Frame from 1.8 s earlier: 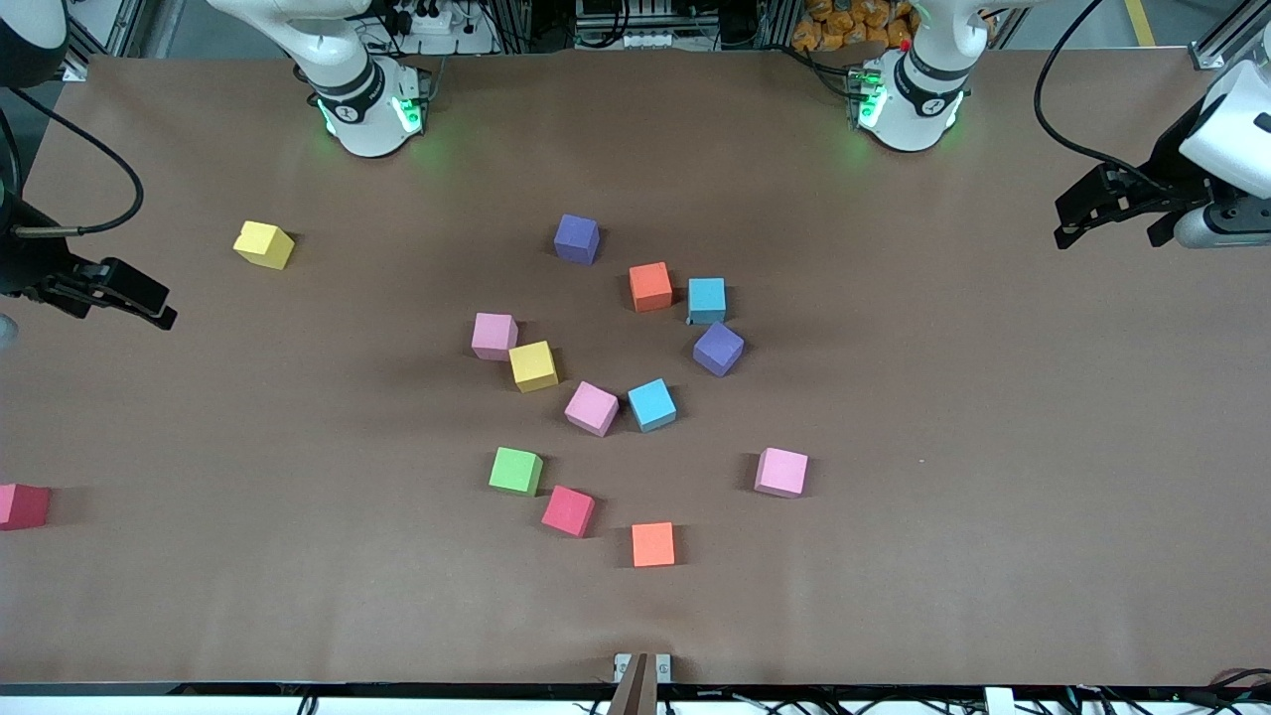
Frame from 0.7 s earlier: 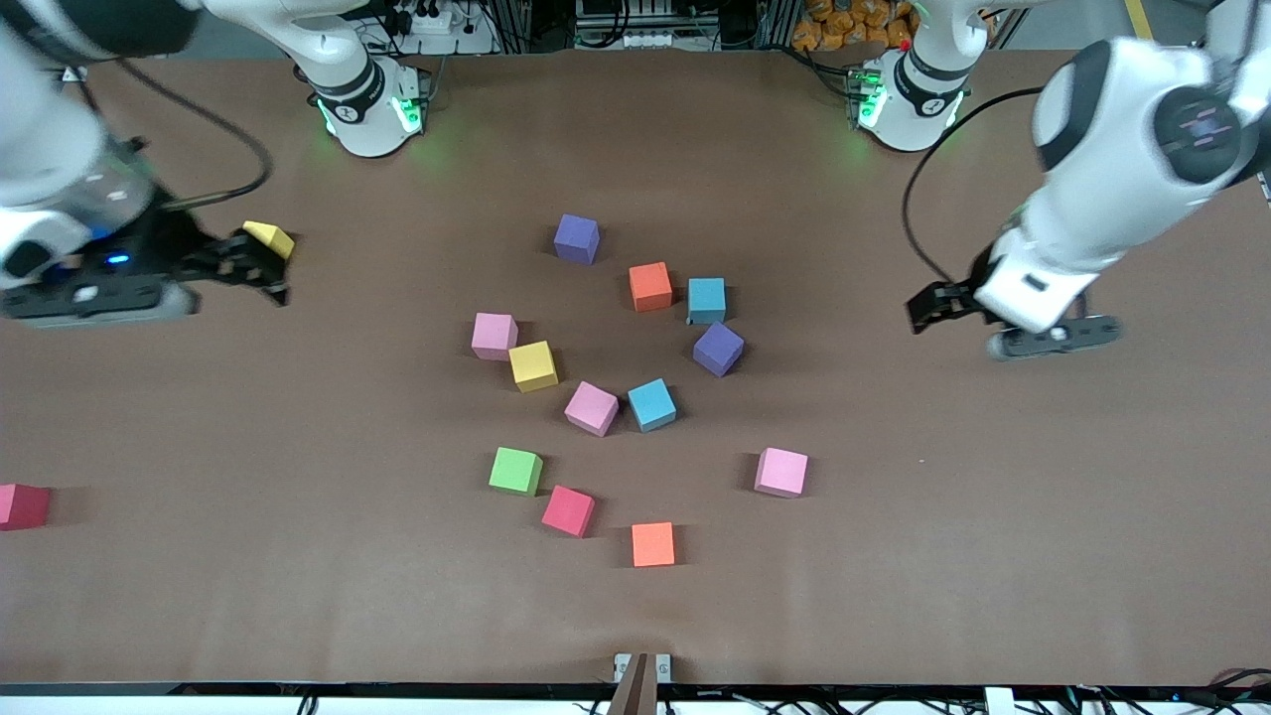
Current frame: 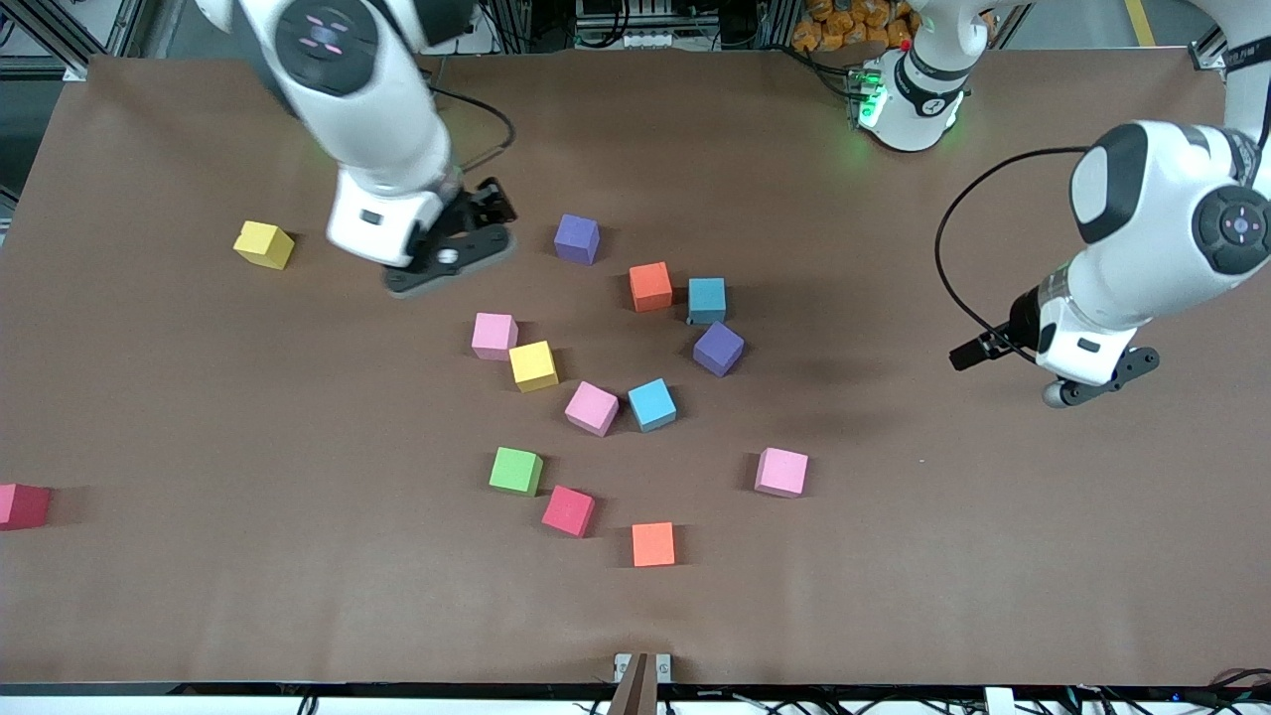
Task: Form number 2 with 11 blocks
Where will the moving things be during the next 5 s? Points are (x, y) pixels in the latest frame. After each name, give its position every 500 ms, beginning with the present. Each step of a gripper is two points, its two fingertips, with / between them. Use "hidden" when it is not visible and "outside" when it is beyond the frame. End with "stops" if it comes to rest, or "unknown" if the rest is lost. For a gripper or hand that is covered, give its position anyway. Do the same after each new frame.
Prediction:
robot's left gripper: (956, 362)/(1011, 336) (939, 403)/(988, 373) (928, 416)/(977, 386) (884, 419)/(934, 392) (879, 425)/(928, 396) (876, 427)/(925, 399) (867, 427)/(915, 399) stops
robot's right gripper: (426, 267)/(494, 238) (499, 267)/(556, 234) (489, 307)/(541, 277) (462, 352)/(490, 302) (474, 366)/(474, 314) (480, 354)/(478, 303) (486, 353)/(485, 303) (491, 351)/(491, 301) (493, 347)/(493, 309) (492, 345)/(492, 313) (491, 311)/(490, 277)

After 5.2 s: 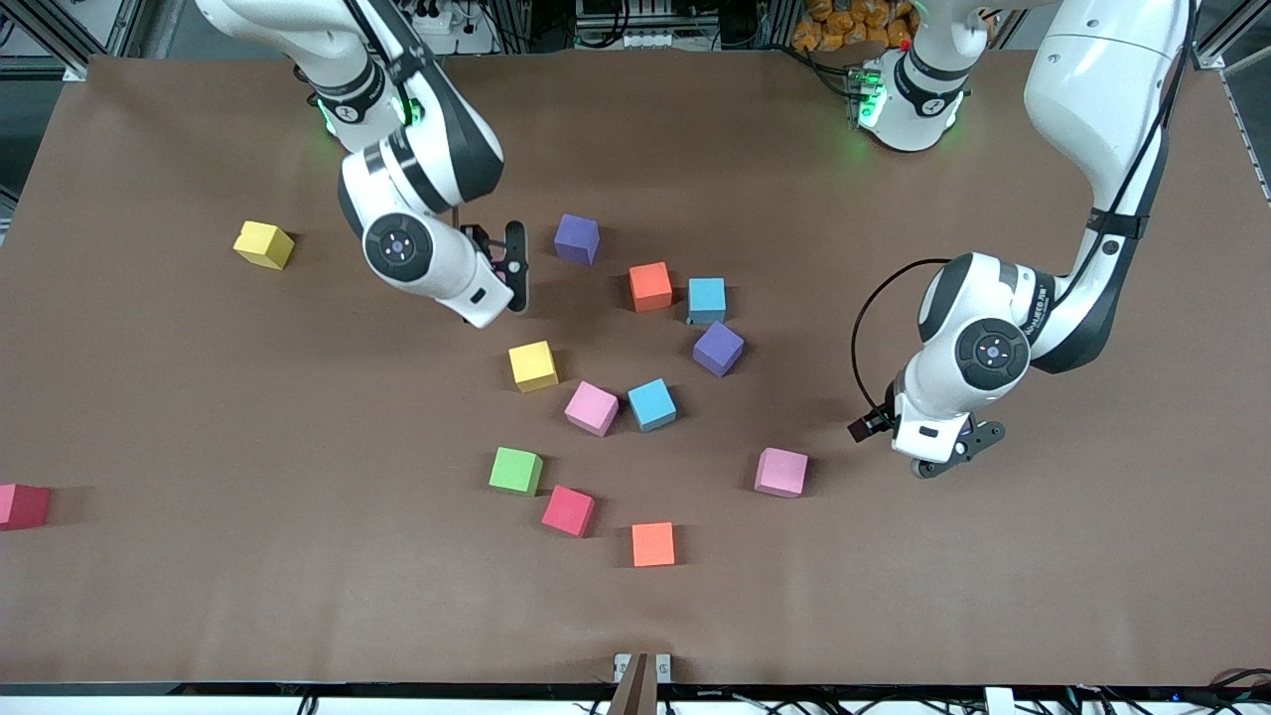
pink block: hidden hidden (528, 230) (532, 230) (539, 232) (542, 234) (543, 235) (545, 237) (550, 238) (560, 238) (562, 238)
robot's left gripper: (866, 427)/(914, 400) (866, 427)/(914, 400) (865, 427)/(913, 400) (864, 427)/(912, 400) (863, 428)/(910, 401) (863, 428)/(911, 401) (840, 419)/(885, 389) (823, 376)/(871, 347) (788, 328)/(838, 304) (758, 306)/(809, 286) (759, 309)/(811, 288)
robot's right gripper: (489, 296)/(489, 260) (508, 258)/(510, 224) (515, 240)/(518, 208) (523, 235)/(529, 205) (535, 239)/(540, 210) (538, 243)/(542, 215) (539, 245)/(543, 217) (543, 249)/(547, 220) (549, 250)/(555, 222) (559, 250)/(563, 221) (561, 250)/(565, 222)

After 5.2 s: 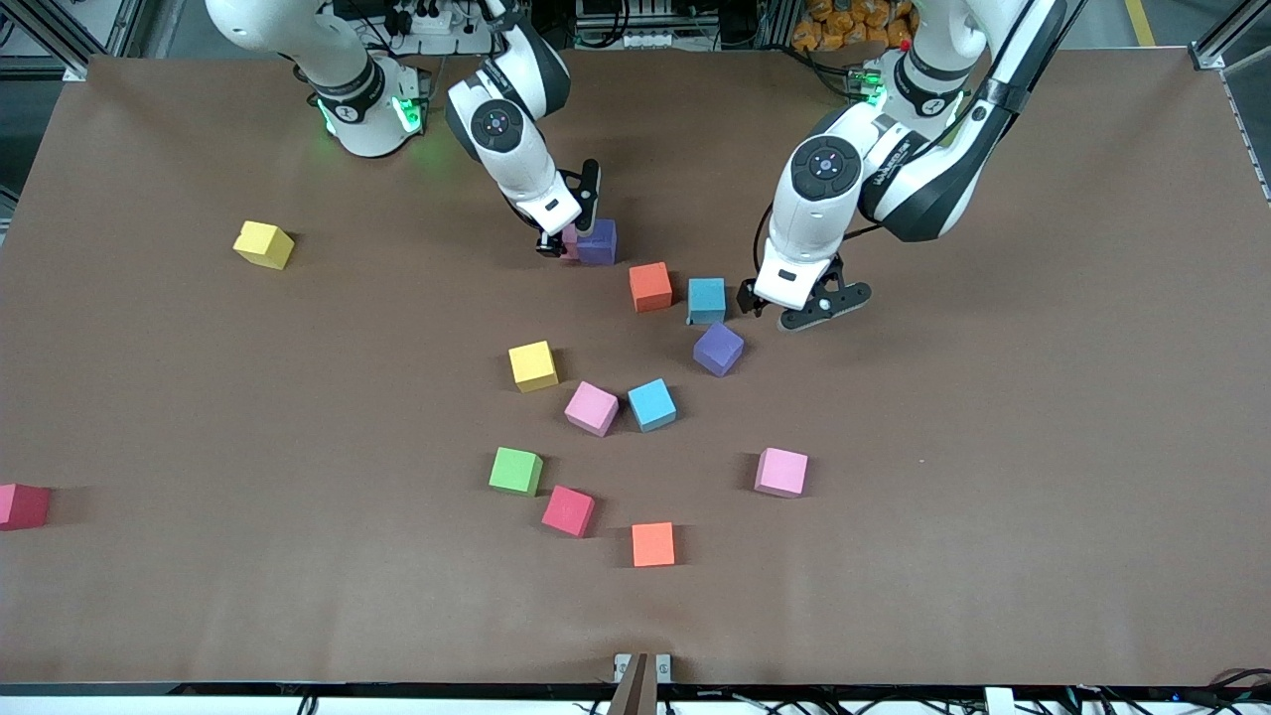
robot's left gripper: (759, 309)/(811, 288) (758, 310)/(810, 290) (758, 311)/(809, 290) (752, 314)/(803, 293) (731, 315)/(784, 297) (727, 320)/(780, 302) (784, 363)/(836, 338) (737, 335)/(791, 316) (647, 296)/(699, 281) (633, 299)/(680, 280) (637, 299)/(684, 280)
robot's right gripper: (561, 250)/(565, 222) (563, 252)/(567, 222) (566, 264)/(572, 221) (569, 266)/(575, 223) (569, 265)/(574, 220) (558, 256)/(564, 207) (521, 291)/(533, 238) (440, 359)/(464, 305) (419, 400)/(454, 352) (414, 382)/(468, 351) (468, 359)/(519, 333)

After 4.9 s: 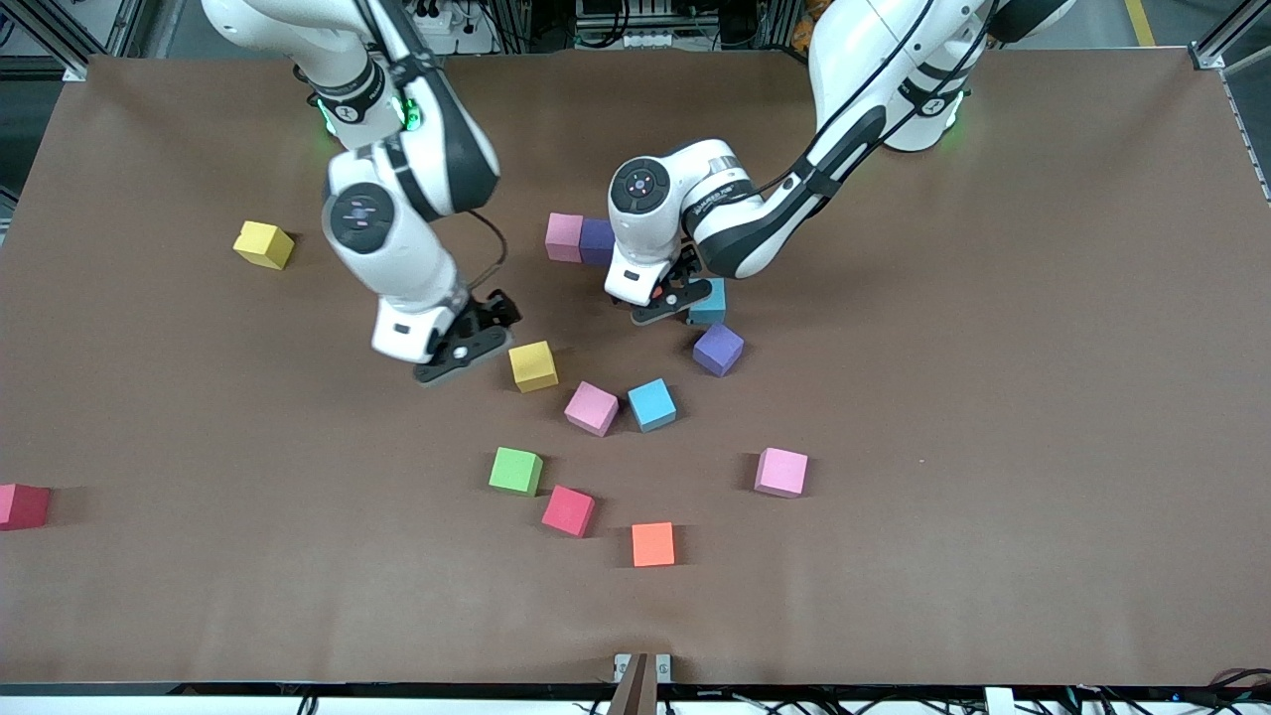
orange block: hidden hidden (649, 286) (649, 286) (649, 286) (652, 283) (653, 272) (652, 266) (648, 258) (647, 254) (639, 242)
robot's left gripper: (635, 297)/(682, 277) (634, 295)/(682, 278) (625, 285)/(673, 272) (631, 284)/(676, 273) (640, 289)/(669, 275) (657, 290)/(676, 266) (652, 269)/(660, 240) (648, 277)/(650, 247) (649, 264)/(649, 234) (648, 259)/(648, 228) (635, 244)/(637, 214)
robot's right gripper: (453, 362)/(506, 336) (482, 374)/(532, 350) (493, 376)/(542, 352) (510, 371)/(557, 346) (510, 371)/(556, 347) (511, 371)/(553, 350) (521, 371)/(552, 353) stops

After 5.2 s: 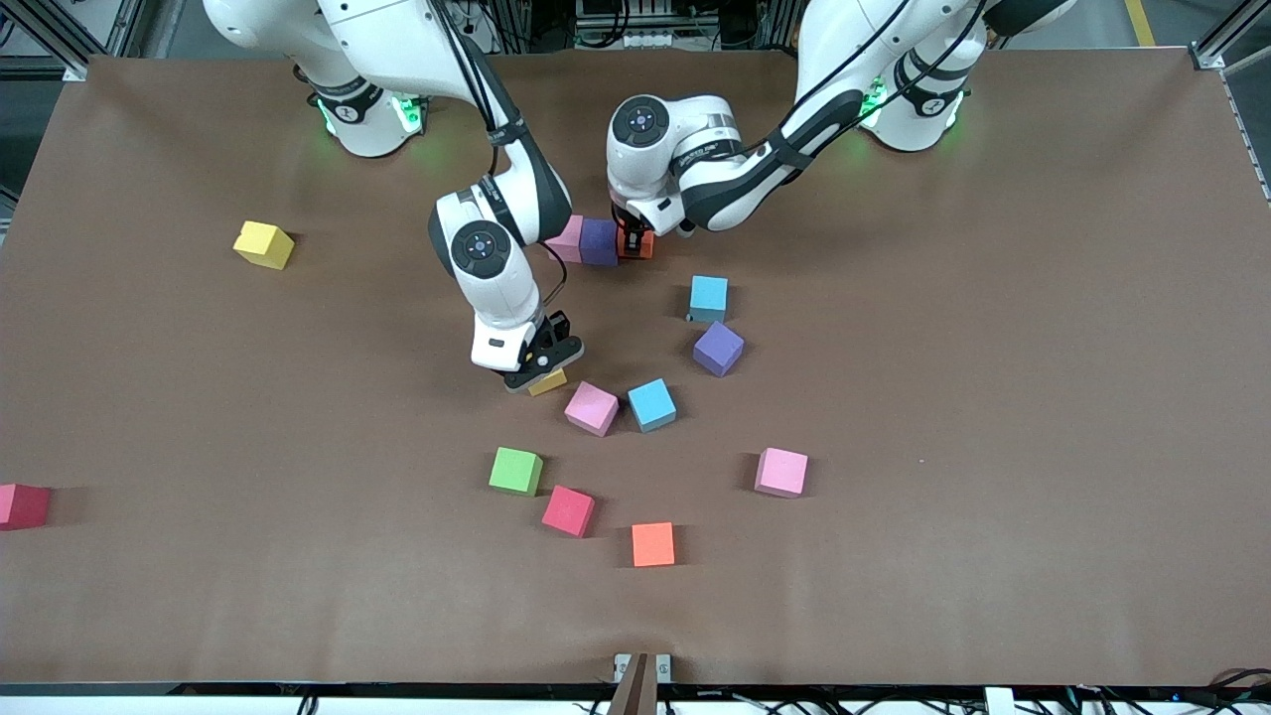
yellow block: (540, 367) (540, 367) (544, 365) (549, 363) (550, 361) (550, 360) (560, 348) (568, 336) (568, 334) (593, 308) (620, 285)
robot's left gripper: (635, 243)/(636, 214) (638, 246)/(639, 216) (636, 246)/(637, 217) (635, 253)/(636, 224) (631, 253)/(633, 224) (631, 260)/(634, 215) (636, 258)/(639, 213) (633, 247)/(638, 201) (648, 250)/(653, 202) (679, 281)/(682, 231) (722, 329)/(733, 277)
robot's right gripper: (524, 371)/(552, 355) (524, 370)/(551, 354) (528, 367)/(555, 351) (533, 365)/(560, 348) (533, 365)/(560, 348) (533, 362)/(560, 346) (543, 349)/(570, 333) (551, 335)/(579, 320) (551, 330)/(580, 316) (574, 306)/(604, 298) (604, 277)/(636, 277)

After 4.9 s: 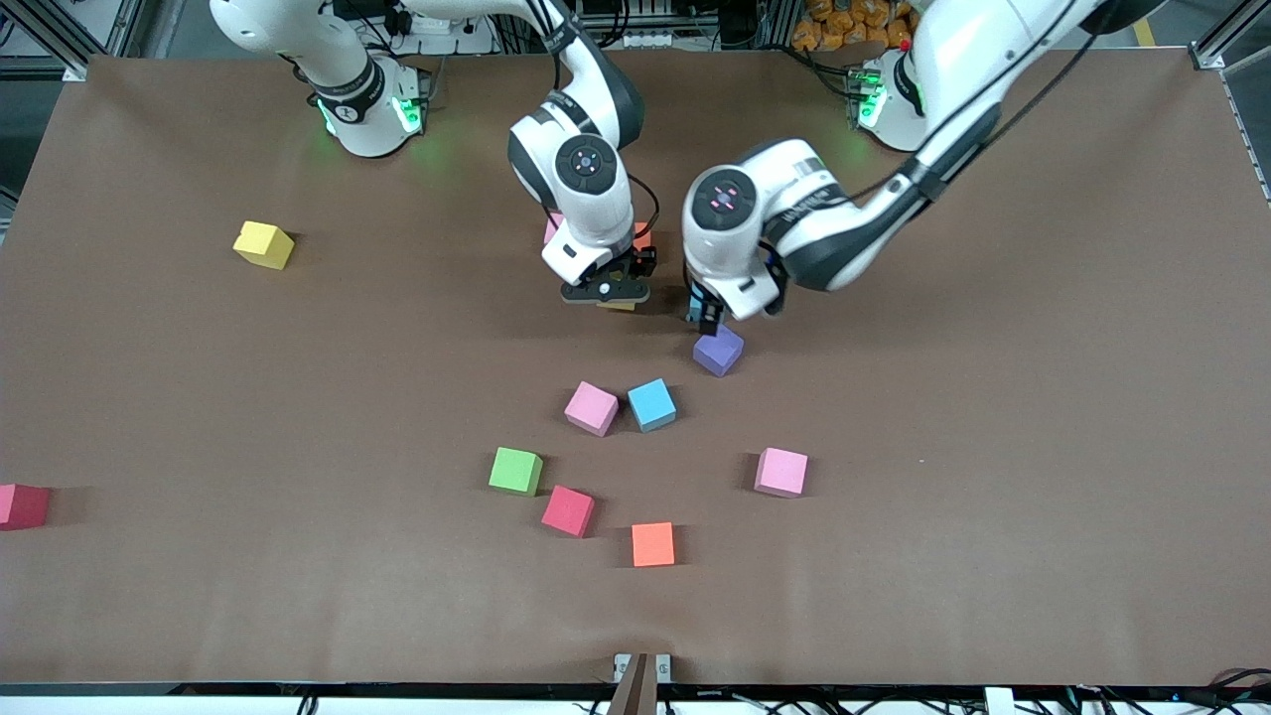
purple block: (717, 348) (717, 348) (717, 348) (717, 348) (719, 348) (721, 348) (723, 350) (727, 355) (739, 362) hidden hidden
robot's left gripper: (711, 317)/(720, 266) (731, 351)/(750, 300) (729, 371)/(752, 323) (720, 363)/(744, 318) (716, 360)/(740, 316) (721, 357)/(739, 326) (722, 359)/(741, 334) (721, 370)/(744, 350) (733, 372)/(761, 357) stops

